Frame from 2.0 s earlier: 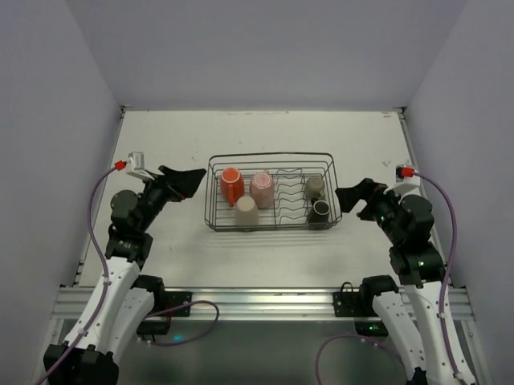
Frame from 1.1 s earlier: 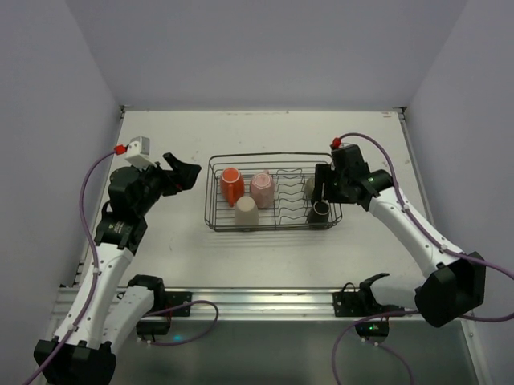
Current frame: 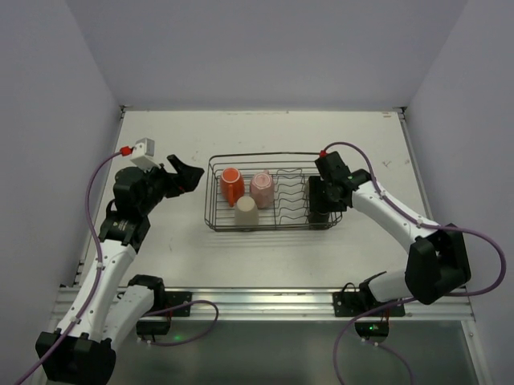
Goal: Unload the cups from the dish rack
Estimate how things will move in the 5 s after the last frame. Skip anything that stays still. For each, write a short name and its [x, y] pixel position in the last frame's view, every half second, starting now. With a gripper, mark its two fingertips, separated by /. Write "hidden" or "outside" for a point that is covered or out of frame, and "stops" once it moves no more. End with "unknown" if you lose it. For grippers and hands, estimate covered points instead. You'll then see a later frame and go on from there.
black mug: [319, 214] [320, 209] [317, 186] [300, 176] [287, 179] [282, 181] [275, 185] [273, 185] [276, 191] [232, 164] [187, 167]
robot's left gripper: [181, 175]/[202, 169] [194, 175]/[215, 172] [221, 173]/[237, 175] [245, 179]/[244, 182] [262, 192]/[252, 189] [266, 189]/[259, 185] [271, 190]/[262, 184] [270, 190]/[268, 188] [271, 191]/[271, 191] [235, 167]/[235, 167] [188, 174]/[188, 174]
robot's right gripper: [313, 210]/[329, 210] [314, 203]/[331, 203] [315, 177]/[332, 177] [305, 173]/[320, 171] [289, 179]/[300, 175] [288, 181]/[297, 174] [281, 187]/[288, 180] [279, 185]/[285, 179] [277, 183]/[288, 174] [294, 162]/[317, 159] [293, 177]/[320, 179]

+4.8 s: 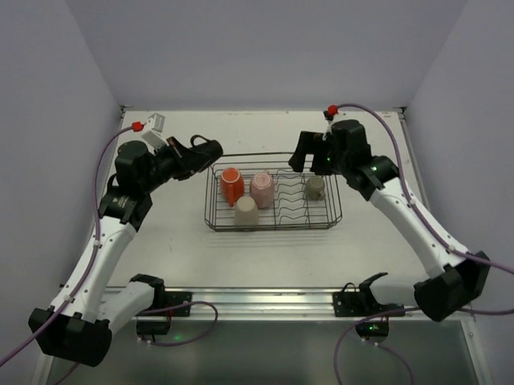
black mug: [206, 152] [165, 185] [154, 195] stops
robot's left gripper: [209, 157]/[209, 157] [168, 187]/[168, 187] [162, 198]/[162, 198] [166, 196]/[166, 196] [163, 194]/[168, 192] [156, 193]/[172, 187] [149, 149]/[170, 141] [160, 150]/[180, 143] [165, 152]/[184, 145] [167, 153]/[186, 146] [169, 154]/[188, 148]
robot's right gripper: [291, 162]/[317, 163] [294, 178]/[322, 178] [296, 179]/[324, 178] [296, 180]/[324, 179] [297, 180]/[324, 179] [300, 181]/[327, 180] [301, 183]/[327, 183] [303, 181]/[328, 181] [308, 180]/[330, 181] [307, 183]/[326, 184] [306, 184]/[325, 184]

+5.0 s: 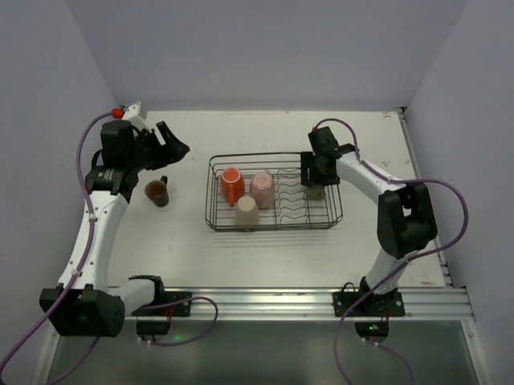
small grey-green mug: [315, 188] [316, 188] [312, 172] [306, 160] [290, 165] [279, 168] [275, 168] [270, 169] [230, 187] [188, 206] [156, 225]
robot's left gripper: [169, 154]/[188, 148] [172, 155]/[190, 149] [188, 158]/[204, 154] [239, 167]/[242, 167] [261, 172]/[257, 174] [271, 169]/[267, 170] [276, 166]/[275, 165] [273, 167]/[273, 167] [226, 161]/[226, 161] [178, 195]/[179, 195] [166, 219]/[166, 219]
robot's right gripper: [306, 184]/[325, 184] [309, 183]/[326, 182] [312, 168]/[330, 168] [300, 156]/[317, 155] [283, 165]/[293, 160] [280, 168]/[287, 162] [278, 169]/[283, 163] [277, 170]/[285, 161] [260, 163]/[277, 156] [245, 181]/[266, 173] [244, 188]/[265, 177]

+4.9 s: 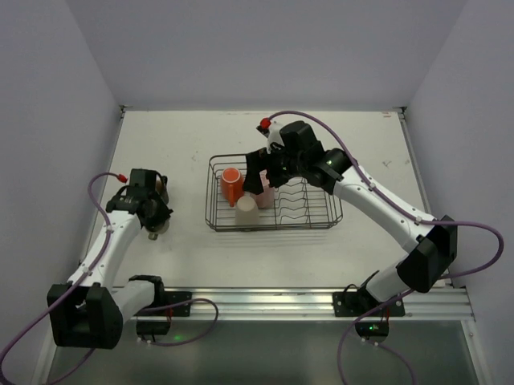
beige tumbler: [247, 213] [247, 213] [247, 213] [247, 213] [247, 213] [248, 212] [244, 198] [252, 180] [265, 176] [269, 177] [265, 176]
robot's left gripper: [167, 219]/[167, 218] [167, 223]/[168, 223] [164, 222]/[164, 222] [158, 224]/[168, 216] [151, 208]/[168, 194] [151, 196]/[169, 181] [160, 185]/[177, 173] [188, 167]/[198, 164] [229, 176]/[227, 179] [238, 180]/[233, 182] [246, 179]/[239, 177]
robot's right gripper: [244, 187]/[265, 177] [243, 194]/[264, 184] [239, 204]/[260, 194] [236, 208]/[258, 197] [237, 209]/[258, 198] [241, 208]/[256, 200] [238, 194]/[255, 186] [246, 174]/[264, 167] [273, 177]/[289, 171] [278, 173]/[291, 166] [273, 171]/[286, 164]

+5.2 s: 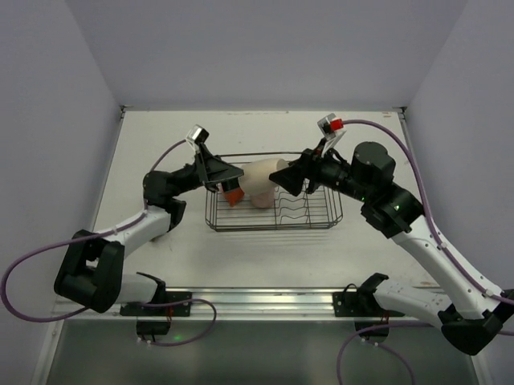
beige tumbler: [263, 176] [264, 174] [253, 167] [208, 157] [169, 162] [170, 183] [172, 201] stops
robot's left gripper: [252, 178]/[244, 171] [253, 171]/[250, 169] [251, 168]/[251, 168] [202, 141]/[202, 141] [172, 167]/[172, 167] [181, 191]/[181, 191] [183, 200]/[183, 200] [184, 203]/[187, 203] [174, 180]/[195, 178] [218, 168]/[240, 171] [222, 171]/[244, 174]
robot's right gripper: [271, 174]/[283, 166] [274, 173]/[284, 165] [270, 170]/[285, 160] [287, 162]/[309, 155] [286, 172]/[308, 166] [283, 174]/[305, 168] [283, 177]/[305, 172] [283, 180]/[305, 175] [283, 182]/[305, 176] [287, 182]/[310, 178] [288, 183]/[311, 178]

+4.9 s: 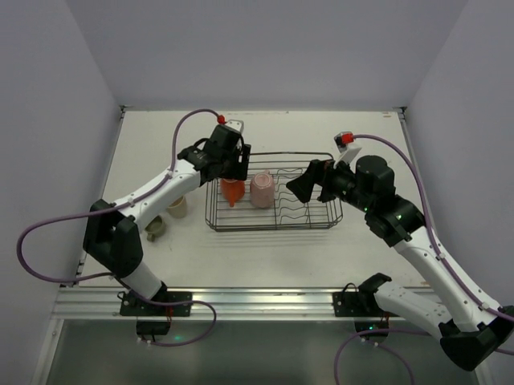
orange mug: [232, 185] [232, 185] [232, 185] [232, 185] [232, 185] [232, 185] [232, 185] [232, 185] [237, 178] [241, 170] [247, 164]
robot's left gripper: [222, 170]/[244, 173] [224, 171]/[247, 175] [223, 173]/[246, 177] [223, 173]/[246, 177] [222, 173]/[245, 177] [221, 176]/[244, 180] [221, 177]/[244, 181] [223, 177]/[243, 180] [220, 174]/[241, 178] [223, 156]/[245, 158] [231, 154]/[252, 156]
robot's right gripper: [288, 183]/[311, 178] [290, 184]/[313, 179] [290, 184]/[313, 179] [290, 185]/[313, 180] [290, 186]/[313, 181] [290, 186]/[313, 181] [290, 186]/[313, 181] [289, 188]/[312, 183] [285, 189]/[308, 184] [280, 189]/[300, 184] [277, 177]/[285, 174]

